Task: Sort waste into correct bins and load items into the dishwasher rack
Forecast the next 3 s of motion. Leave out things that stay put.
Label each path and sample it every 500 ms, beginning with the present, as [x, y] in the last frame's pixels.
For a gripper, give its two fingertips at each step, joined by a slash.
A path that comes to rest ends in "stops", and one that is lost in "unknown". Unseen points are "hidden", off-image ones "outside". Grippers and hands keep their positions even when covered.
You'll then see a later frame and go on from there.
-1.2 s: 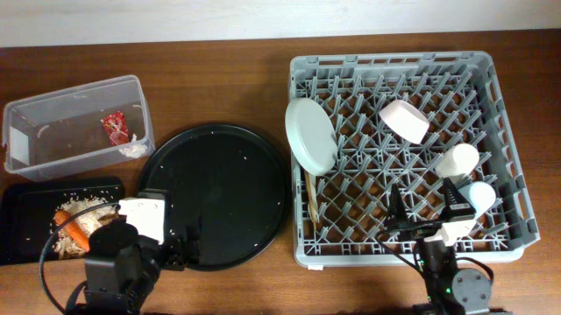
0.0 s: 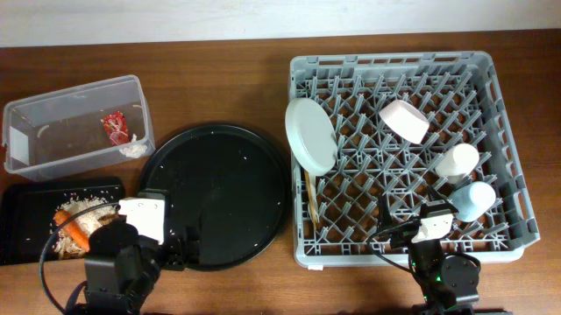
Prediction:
robot's left gripper: [148, 212]/[198, 215] [147, 214]/[196, 216] [156, 199]/[202, 201] stops

